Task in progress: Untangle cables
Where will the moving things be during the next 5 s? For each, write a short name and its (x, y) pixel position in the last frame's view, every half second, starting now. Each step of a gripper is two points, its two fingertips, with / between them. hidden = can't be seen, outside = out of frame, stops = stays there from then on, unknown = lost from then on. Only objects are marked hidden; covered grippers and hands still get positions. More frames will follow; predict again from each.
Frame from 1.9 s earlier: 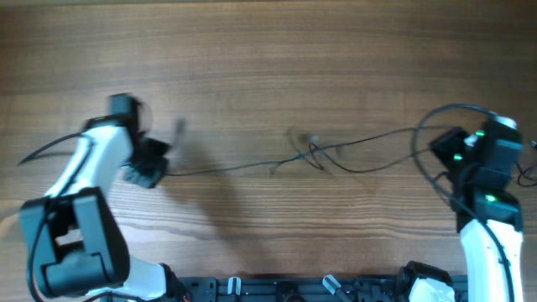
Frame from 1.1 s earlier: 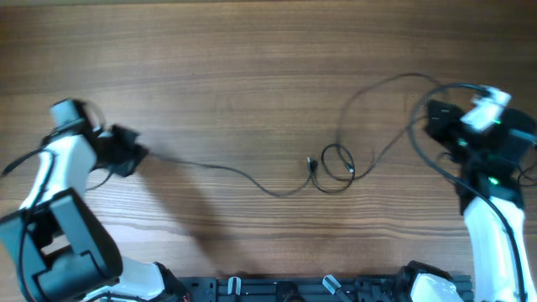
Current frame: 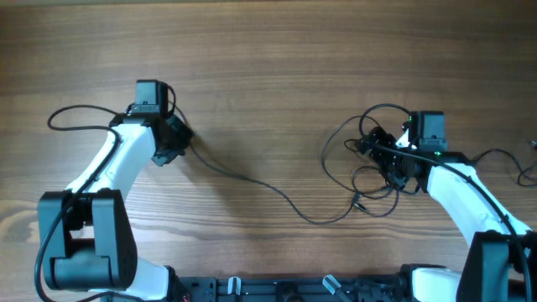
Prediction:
black cable with USB plug: (239, 175) (233, 174) (230, 172) (227, 171) stops
thin black cable: (366, 167) (375, 170) (375, 174) (376, 178) (380, 171) (399, 118) (417, 66) (488, 42) (519, 52) (517, 62) (506, 74)
robot's left gripper: (178, 146)/(181, 144) (159, 146)/(162, 144) (135, 147)/(137, 143) (123, 154)/(126, 148) (123, 157)/(127, 148) (100, 169)/(103, 163) (105, 172)/(105, 169) (149, 147)/(151, 143) (194, 129)/(199, 123) (192, 140)/(217, 114) (192, 141)/(218, 114)
robot's right gripper: (357, 143)/(381, 169) (380, 144)/(397, 180) (371, 190)/(387, 229) (370, 194)/(379, 233) (365, 205)/(367, 214) (365, 203)/(365, 204) (435, 55)/(436, 55) (523, 31)/(524, 31) outside (511, 53)/outside (520, 36)/outside

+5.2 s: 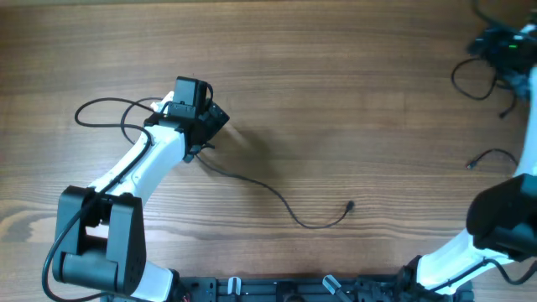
black cable with USB plug: (225, 169) (225, 169) (225, 169) (225, 169) (231, 170) (241, 171) (245, 171) (245, 171) (254, 165) (271, 155) (289, 145)
robot's left gripper: (191, 145)/(218, 117) (180, 143)/(207, 119) (137, 168)/(156, 136) (132, 166)/(141, 140) (149, 149)/(149, 149) (193, 144)/(193, 143) (195, 143)/(195, 143) (195, 143)/(195, 143) (213, 140)/(213, 140) (262, 149)/(262, 149) (280, 158)/(280, 158)
robot's right gripper: (466, 48)/(502, 77) (365, 83)/(408, 96) (300, 132)/(338, 133) (271, 157)/(303, 153) (264, 158)/(293, 154) (316, 165)/(359, 180) (307, 197)/(343, 221) (311, 213)/(340, 240) (333, 209)/(333, 209) (379, 133)/(379, 133) (353, 111)/(353, 111)

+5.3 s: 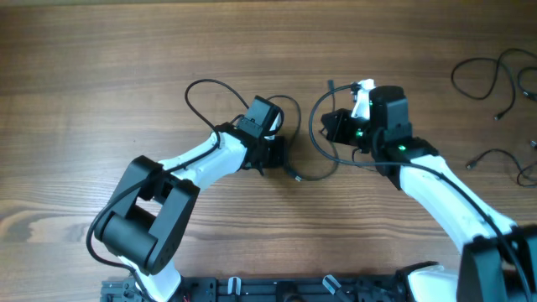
black cable with USB plug: (300, 139) (295, 140) (290, 145) (285, 149) (285, 149) (285, 149) (285, 149) (285, 148) (282, 146) (301, 130) (358, 92)
robot's left gripper: (282, 158)/(282, 158) (230, 126)/(265, 118) (175, 119)/(198, 89) (167, 138)/(189, 105) stops
robot's right gripper: (323, 119)/(323, 119) (309, 119)/(310, 119) (263, 143)/(268, 141) (248, 138)/(280, 124) (272, 148)/(309, 148) (267, 148)/(303, 155) (255, 144)/(292, 145) (251, 154)/(287, 147) (262, 152)/(280, 147) (275, 145)/(275, 145) (331, 89)/(332, 89)

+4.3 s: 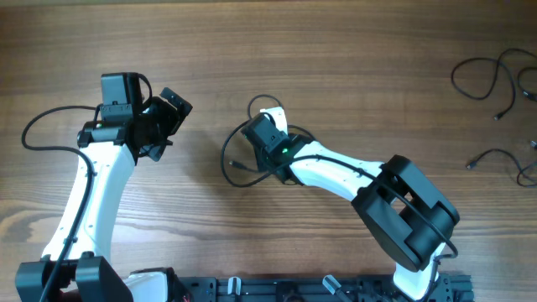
black cable with USB plug: (279, 145) (335, 107) (392, 70) (410, 56) (414, 51) stops
robot's right gripper: (273, 147)/(274, 147) (303, 118)/(304, 118) (385, 51)/(386, 51) (415, 44)/(415, 44) (397, 37)/(430, 50) outside outside (433, 66)/(486, 72) (475, 153)/outside (491, 193)/outside (507, 205)/outside

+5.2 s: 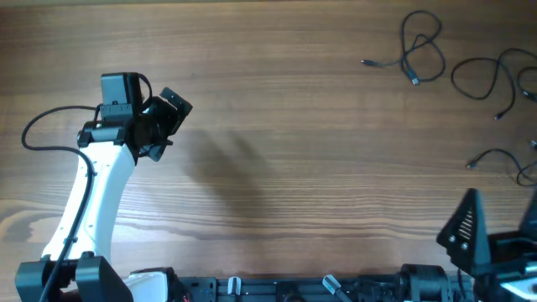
robot's left gripper: (166, 138)/(188, 105) (166, 138)/(188, 105) (166, 138)/(188, 105) (166, 138)/(188, 105) (166, 138)/(188, 105) (166, 138)/(188, 105) (166, 138)/(188, 105) (154, 146)/(189, 120) (147, 177)/(184, 163) (154, 164)/(195, 163) (154, 160)/(196, 162)
robot's right gripper: (473, 186)/outside (430, 155)/(482, 157) (398, 151)/(439, 154) stops

